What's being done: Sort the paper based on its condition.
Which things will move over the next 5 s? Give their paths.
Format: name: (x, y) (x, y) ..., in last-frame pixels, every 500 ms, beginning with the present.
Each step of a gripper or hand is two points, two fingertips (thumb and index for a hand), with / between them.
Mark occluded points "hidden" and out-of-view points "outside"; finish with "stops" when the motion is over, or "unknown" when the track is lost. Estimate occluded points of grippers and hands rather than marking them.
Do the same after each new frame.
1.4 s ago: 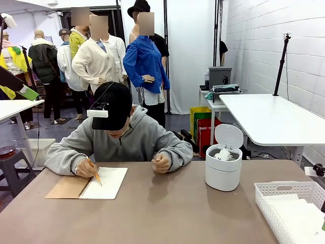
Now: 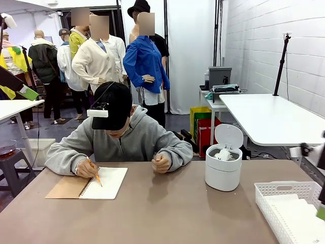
flat white paper sheet: (104, 183) (104, 183) (104, 183) (104, 183) (104, 183) (104, 182) (104, 180) (104, 175) (103, 172) (111, 168) (109, 164)
orange pencil: (94, 171) (94, 156) (94, 141) (87, 146) (73, 164) (69, 178) (72, 183) (73, 185) (73, 185) (74, 183) (78, 175)
hand on the left: (97, 169)/(96, 174) (99, 155)/(99, 159) (100, 140)/(102, 143) (93, 145)/(95, 150) (82, 163)/(83, 171) (79, 177)/(79, 184) (82, 183)/(80, 190) (83, 184)/(80, 192) (84, 184)/(81, 191) (84, 184)/(82, 191) (86, 172)/(87, 178)
hand on the right: (156, 159)/(152, 161) (153, 161)/(150, 163) (149, 162)/(147, 166) (133, 171)/(131, 177) (107, 183)/(106, 194) (98, 186)/(98, 194) (103, 183)/(102, 188) (108, 178)/(109, 183) (112, 174)/(115, 175) (120, 168)/(122, 171) (122, 162)/(120, 167)
robot's right gripper: outside/(324, 219) (269, 177)/(265, 188) (220, 131)/(213, 138) (199, 95)/(191, 101) (194, 89)/(183, 95) stops

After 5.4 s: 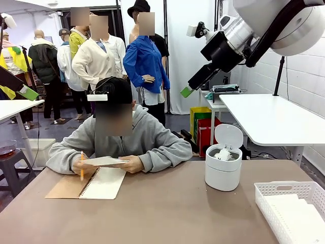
flat white paper sheet: (103, 161) (118, 160) (133, 160) (147, 158) (155, 156) (156, 156) stops
orange pencil: (82, 167) (80, 166) (79, 165) (84, 165) (95, 166) stops
hand on the left: (88, 160)/(93, 166) (87, 160)/(91, 166) (86, 160)/(89, 166) (90, 161)/(92, 166) (98, 164)/(99, 169) stops
hand on the right: (119, 158)/(114, 165) (130, 157)/(123, 164) (140, 157)/(132, 163) (148, 155)/(140, 161) (151, 154)/(143, 160) stops
robot's right gripper: (194, 89)/(183, 95) (194, 89)/(183, 95) (194, 89)/(183, 95) (194, 89)/(183, 95) (192, 99)/(181, 102) (192, 134)/(175, 130) (190, 143)/(171, 138) (186, 158)/(166, 147) (174, 163)/(157, 146) (170, 165)/(154, 147) (166, 165)/(154, 152)

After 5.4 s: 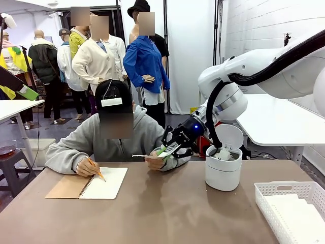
flat white paper sheet: (157, 154) (157, 154) (160, 145) (183, 127) (213, 127) (243, 127) (261, 128) (267, 133) (286, 157) (308, 192) (302, 202)
orange pencil: (96, 169) (96, 169) (97, 169) (97, 168) (96, 168) (95, 168) (88, 170) (78, 175) (78, 178) stops
hand on the left: (99, 166)/(99, 171) (99, 166)/(99, 171) (100, 167)/(99, 171) (100, 166)/(99, 170) (99, 166)/(98, 170) (98, 166)/(97, 171) (92, 168)/(91, 173) (83, 173)/(83, 179) (84, 175)/(82, 182) stops
hand on the right: (153, 154)/(145, 159) (153, 154)/(146, 158) (151, 155)/(145, 159) (146, 160)/(141, 163) (144, 162)/(138, 166) (141, 164)/(136, 168) (126, 173)/(123, 179) (102, 187)/(102, 196) (97, 189)/(97, 199) (97, 191)/(99, 199) (103, 185)/(101, 188)
robot's right gripper: (162, 162)/(157, 157) (160, 158)/(160, 158) (162, 145)/(162, 145) (182, 124)/(181, 124) (218, 115)/(218, 115) (244, 123)/(244, 123) (267, 129)/(267, 129) (263, 129)/(263, 129) (308, 160)/(308, 160) outside (311, 207)/(311, 207)

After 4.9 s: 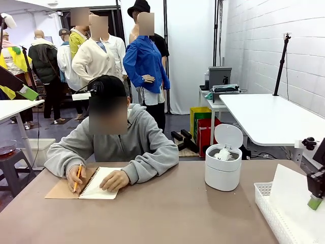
flat white paper sheet: (302, 201) (303, 206) (305, 212) (306, 217) (304, 220) stops
orange pencil: (78, 178) (82, 176) (87, 173) (90, 171) (90, 173) (90, 173) (92, 171) (90, 172) (82, 175) (77, 179) (80, 181)
hand on the left: (84, 176)/(81, 184) (88, 174)/(85, 180) (91, 172)/(89, 177) (93, 171)/(92, 175) (93, 172)/(92, 176) (94, 172)/(93, 176) (95, 170)/(94, 175) (93, 170)/(92, 175) (87, 173)/(86, 179) (83, 175)/(81, 183) (88, 179)/(83, 186)
hand on the right: (103, 185)/(101, 188) (105, 187)/(101, 190) (106, 188)/(102, 192) (107, 190)/(103, 193) (107, 190)/(103, 193) (107, 190)/(103, 193) (107, 190)/(103, 193) (108, 187)/(105, 191) (108, 182)/(109, 186) (110, 177)/(113, 182) (115, 175)/(112, 181)
robot's right gripper: (315, 209)/(314, 209) (311, 210)/(306, 208) outside/(307, 202) outside/(309, 191) (322, 172)/(295, 168) (320, 169)/(294, 165) (292, 152)/(271, 146) (246, 126)/(232, 121) (208, 99)/(196, 98) (189, 82)/(177, 83) (184, 75)/(172, 78)

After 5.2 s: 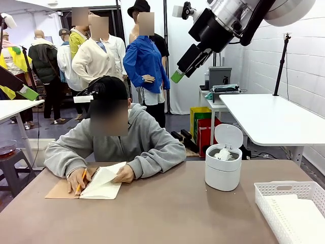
white notebook page: (104, 177) (104, 175) (104, 179) (111, 172) (115, 167) (114, 163) (111, 159) (108, 154) (107, 153) (117, 155) (136, 160)
hand on the left: (90, 180)/(84, 188) (89, 179)/(84, 187) (87, 178)/(83, 187) (88, 179)/(83, 187) (88, 175)/(83, 183) (94, 166)/(91, 174) (105, 156)/(105, 163) (109, 149)/(113, 156) (106, 149)/(112, 157) (107, 153)/(115, 158) (103, 155)/(113, 159)
hand on the right: (116, 174)/(111, 181) (117, 172)/(114, 178) (116, 171)/(117, 176) (125, 169)/(121, 175) (131, 166)/(122, 173) (125, 161)/(115, 168) (115, 154)/(107, 159) (107, 148)/(100, 149) (105, 145)/(97, 143) (112, 146)/(107, 147) (125, 149)/(124, 156)
robot's right gripper: (186, 77)/(174, 81) (191, 85)/(178, 90) (192, 86)/(180, 91) (192, 87)/(179, 91) (193, 86)/(178, 90) (195, 83)/(177, 87) stops

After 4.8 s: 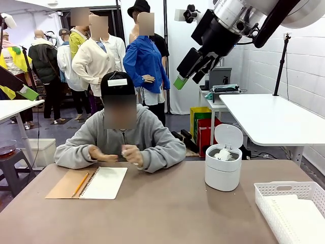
white notebook page: (129, 155) (146, 167) (164, 178) (181, 190) stops
orange pencil: (80, 185) (80, 185) (80, 185) (80, 185) (79, 184) (78, 184) (81, 164) (91, 165) (94, 166) (94, 165) (94, 164)
hand on the left: (106, 155)/(117, 157) (99, 156)/(107, 161) (92, 157)/(97, 165) (85, 158)/(87, 168) (83, 168)/(81, 178) (82, 179)/(75, 188) (82, 165)/(82, 170) (95, 166)/(94, 171) (98, 166)/(98, 171) (99, 165)/(99, 170) (99, 163)/(100, 169)
hand on the right: (123, 146)/(122, 152) (128, 154)/(127, 161) (133, 161)/(132, 169) (138, 169)/(137, 177) (124, 180)/(124, 188) (111, 191)/(112, 198) (109, 191)/(111, 197) (110, 188)/(112, 194) stops
robot's right gripper: (194, 83)/(177, 87) (194, 83)/(177, 87) (194, 83)/(177, 87) (194, 83)/(177, 87) (194, 83)/(177, 87) (191, 108)/(175, 116) (190, 139)/(173, 151) (185, 151)/(168, 166) (186, 153)/(169, 166) (179, 172)/(164, 184) (182, 184)/(167, 198)

